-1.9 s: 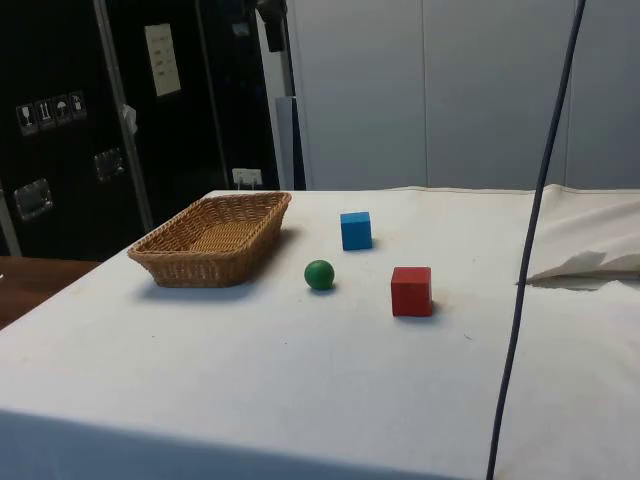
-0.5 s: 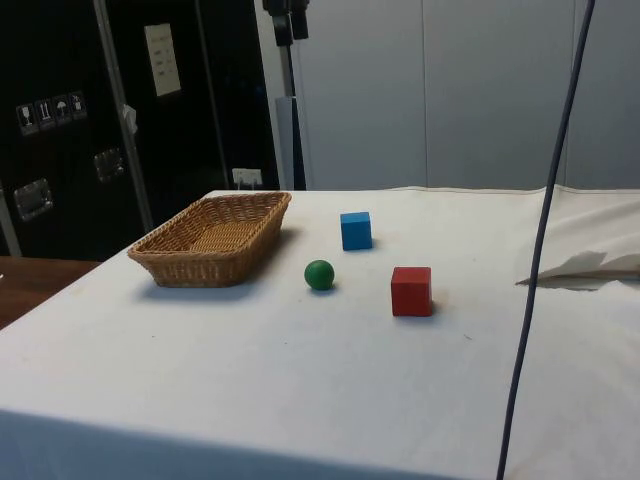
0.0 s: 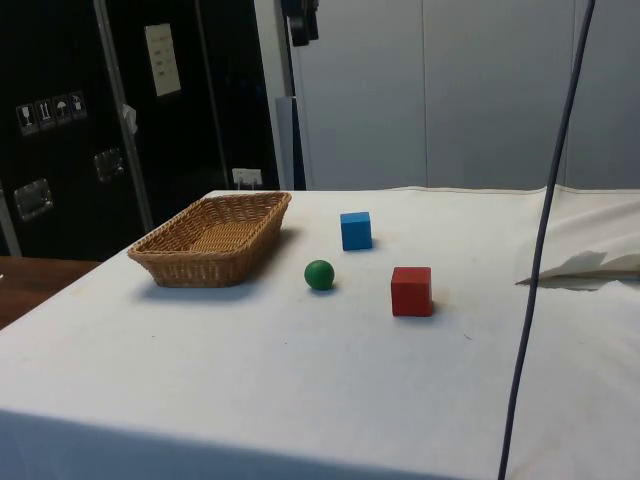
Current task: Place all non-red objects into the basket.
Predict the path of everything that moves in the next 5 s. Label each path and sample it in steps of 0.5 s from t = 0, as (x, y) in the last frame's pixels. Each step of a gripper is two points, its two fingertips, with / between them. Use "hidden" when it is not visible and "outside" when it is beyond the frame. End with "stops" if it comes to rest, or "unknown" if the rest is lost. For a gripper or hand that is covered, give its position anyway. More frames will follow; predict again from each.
black robot gripper: (300, 44)/(311, 38) (318, 48)/(325, 41) (334, 62)/(339, 53) (342, 87)/(346, 77) (346, 111)/(351, 101) (348, 135)/(353, 124) (349, 159)/(354, 147) (351, 183)/(355, 169) (351, 202)/(355, 187) (350, 220)/(355, 204) (350, 226)/(356, 210)

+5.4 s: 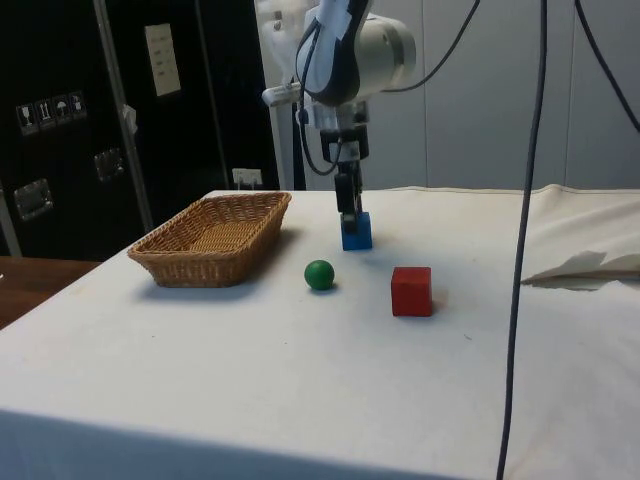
blue cube: (356, 231) (356, 231) (356, 232) (355, 232) (354, 203) (349, 184) (345, 165) (333, 148) (305, 149) (276, 150) (250, 163)
black robot gripper: (350, 231)/(356, 214) (350, 237)/(355, 220) (352, 239)/(355, 226) (352, 238)/(355, 227) (351, 209)/(354, 199) (346, 189)/(349, 180) (341, 170)/(345, 162) (329, 153)/(334, 145) (300, 155)/(307, 147) (271, 156)/(279, 148) (244, 169)/(253, 161)

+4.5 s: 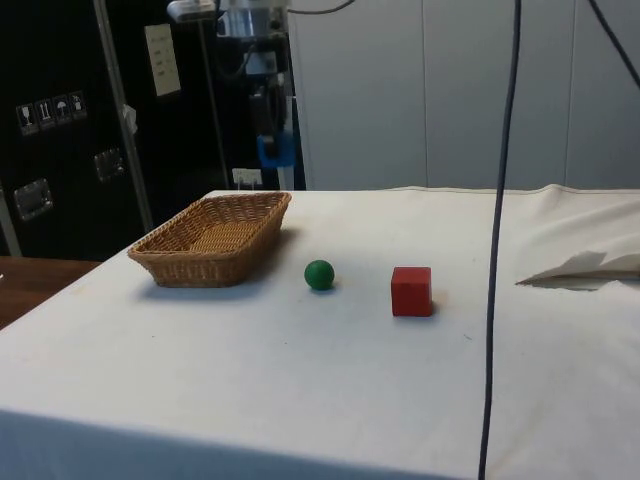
blue cube: (276, 150) (250, 163) (227, 179) (220, 201) (216, 217) (214, 228) (213, 232) stops
black robot gripper: (271, 156)/(279, 148) (244, 169)/(253, 161) (221, 185)/(230, 176) (214, 207)/(224, 196) (210, 223)/(220, 212) (207, 234)/(219, 223) (203, 235)/(221, 219) (203, 215)/(224, 199) (207, 195)/(228, 180) (213, 176)/(233, 162) (224, 164)/(244, 151)

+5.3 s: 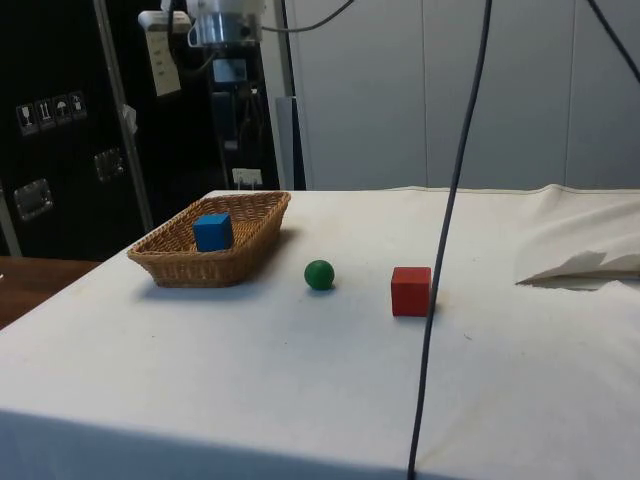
black robot gripper: (232, 158)/(251, 145) (247, 149)/(266, 137) (260, 148)/(279, 135) (276, 152)/(293, 140) (288, 168)/(305, 157) (295, 191)/(312, 177) (296, 213)/(313, 196) (296, 235)/(315, 215) (299, 248)/(319, 228) (302, 259)/(322, 238) (305, 268)/(325, 246)

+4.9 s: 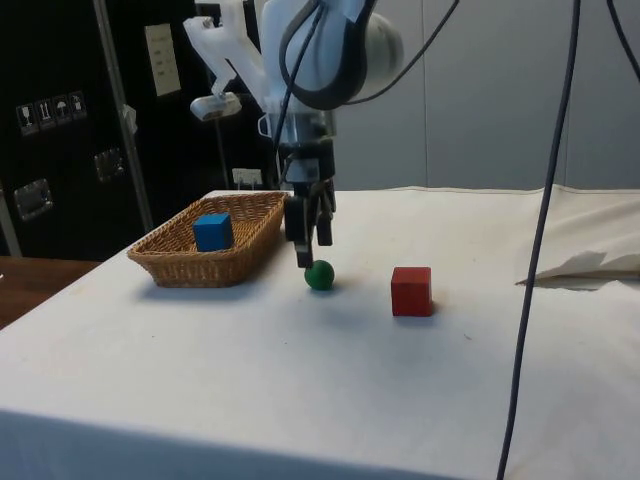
green ball: (319, 275) (319, 275) (319, 275) (318, 272) (316, 256) (313, 240) (311, 222) (305, 206) (283, 205) (262, 203) (236, 207)
black robot gripper: (305, 266)/(325, 244) (307, 275)/(327, 253) (307, 285)/(326, 263) (309, 284)/(323, 266) (306, 267)/(321, 251) (304, 251)/(318, 235) (302, 233)/(315, 218) (296, 217)/(310, 203) (273, 215)/(288, 201) (252, 214)/(267, 200) (226, 218)/(242, 204)

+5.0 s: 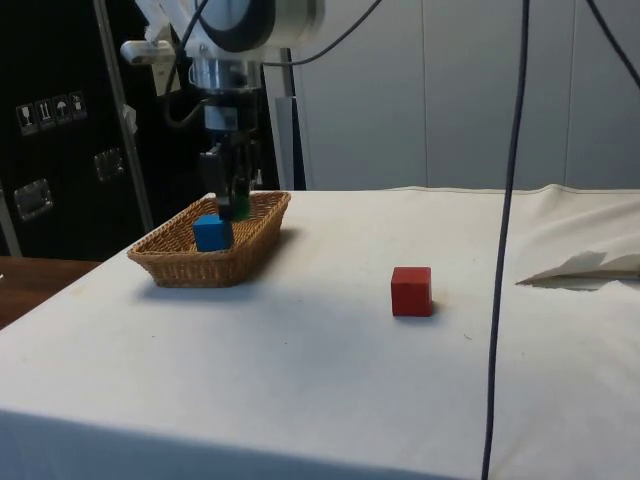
green ball: (236, 207) (224, 220) (219, 233) (215, 243) (212, 251) stops
black robot gripper: (226, 218)/(242, 204) (215, 230)/(230, 215) (209, 242)/(226, 227) (205, 252)/(223, 236) (202, 257)/(224, 240) (197, 251)/(229, 232) (195, 231)/(226, 214) (198, 210)/(230, 196) (203, 189)/(234, 177) (212, 169)/(242, 158) (227, 152)/(256, 141)

